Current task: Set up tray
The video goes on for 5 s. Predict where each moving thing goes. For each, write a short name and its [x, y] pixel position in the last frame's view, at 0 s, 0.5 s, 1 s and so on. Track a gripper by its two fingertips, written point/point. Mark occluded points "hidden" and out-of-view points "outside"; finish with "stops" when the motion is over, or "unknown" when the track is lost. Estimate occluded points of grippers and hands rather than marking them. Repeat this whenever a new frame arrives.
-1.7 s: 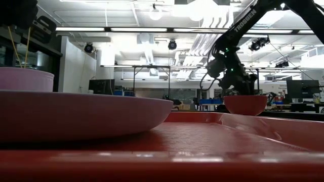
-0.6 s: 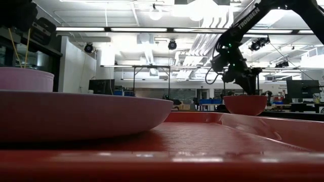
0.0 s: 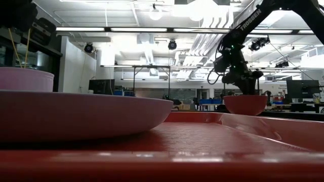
pink bowl: [245, 105] [244, 105] [243, 105] [243, 105] [241, 105] [239, 90] [234, 73] [223, 63] [213, 53] [204, 45] [184, 34]
robot's right gripper: [251, 98]/[254, 97] [255, 101]/[258, 100] [255, 100]/[258, 99] [258, 103]/[259, 103] [257, 100]/[257, 100] [253, 82]/[253, 82] [247, 67]/[247, 67] [237, 60]/[237, 60] [228, 50]/[228, 50] [226, 48]/[226, 48] [208, 46]/[208, 46]

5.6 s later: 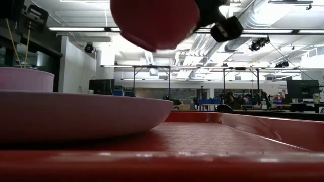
pink bowl: [155, 19] [129, 3] [110, 5] [91, 14] [71, 31] [65, 47] [70, 60] [67, 61] [71, 64] [69, 71] [68, 74]
robot's right gripper: [182, 33]/[182, 33] [159, 21]/[159, 21] [142, 17]/[142, 17] [135, 35]/[135, 35] [125, 54]/[125, 54] [119, 66]/[119, 66] [123, 75]/[123, 75] [119, 79]/[119, 79] [122, 81]/[122, 81] [122, 80]/[123, 81] [121, 80]/[125, 83]

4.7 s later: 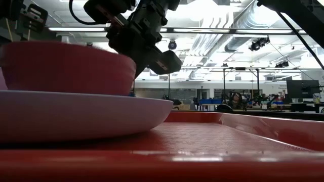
robot's right gripper: [121, 80]/[124, 81] [121, 78]/[126, 81] [121, 71]/[126, 74] [119, 49]/[123, 53] [135, 40]/[138, 43] [141, 48]/[144, 51] [171, 63]/[173, 64] [188, 47]/[189, 48] [193, 25]/[195, 26] [198, 29]/[200, 30] [226, 44]/[229, 45]

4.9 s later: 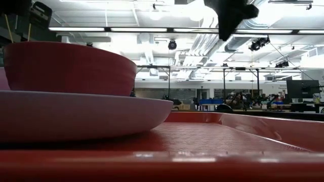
robot's left gripper: outside outside outside outside outside outside outside outside outside [68, 6]/[65, 1] [78, 28]/[78, 24]
robot's right gripper: [221, 41]/[223, 42] [245, 57]/[247, 59] [267, 70]/[269, 72] [274, 67]/[275, 69] [276, 66]/[278, 68] [314, 56]/[317, 59] [310, 52]/[314, 56] [243, 55]/[246, 59] [207, 61]/[209, 65] [197, 62]/[199, 66] [191, 61]/[192, 65]

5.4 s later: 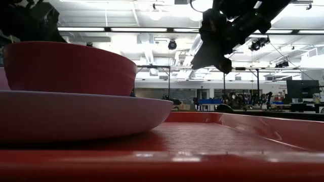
robot's left gripper: [75, 47]/[76, 43] [80, 65]/[82, 62] [92, 81]/[95, 78] [109, 70]/[112, 67] [104, 74]/[107, 71] [92, 79]/[96, 77] [93, 79]/[97, 77] [87, 81]/[95, 77] [84, 85]/[95, 81] [78, 99]/[91, 99] [78, 110]/[92, 111]

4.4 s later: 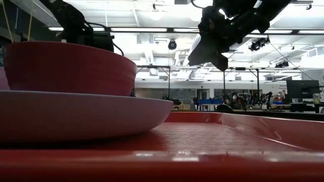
folded paper napkin: hidden hidden hidden hidden hidden hidden [126, 82] [135, 59] [139, 47] [140, 39] [152, 39]
robot's left gripper: [78, 97]/[92, 96] [79, 108]/[92, 109] [78, 112]/[92, 113] [91, 112]/[93, 112] [94, 109]/[96, 109] [113, 86]/[114, 86] [124, 56]/[124, 55] [132, 38]/[132, 37] [138, 21]/[139, 20] [138, 10]/[138, 8] [152, 14]/[153, 12]
robot's right gripper: [187, 60]/[188, 63] [187, 60]/[188, 62] [187, 59]/[188, 62] [187, 59]/[188, 62] [187, 59]/[188, 62] [187, 59]/[187, 61] [181, 50]/[182, 53] [178, 43]/[179, 47] [177, 37]/[178, 40] [179, 22]/[179, 31] [179, 18]/[179, 33]

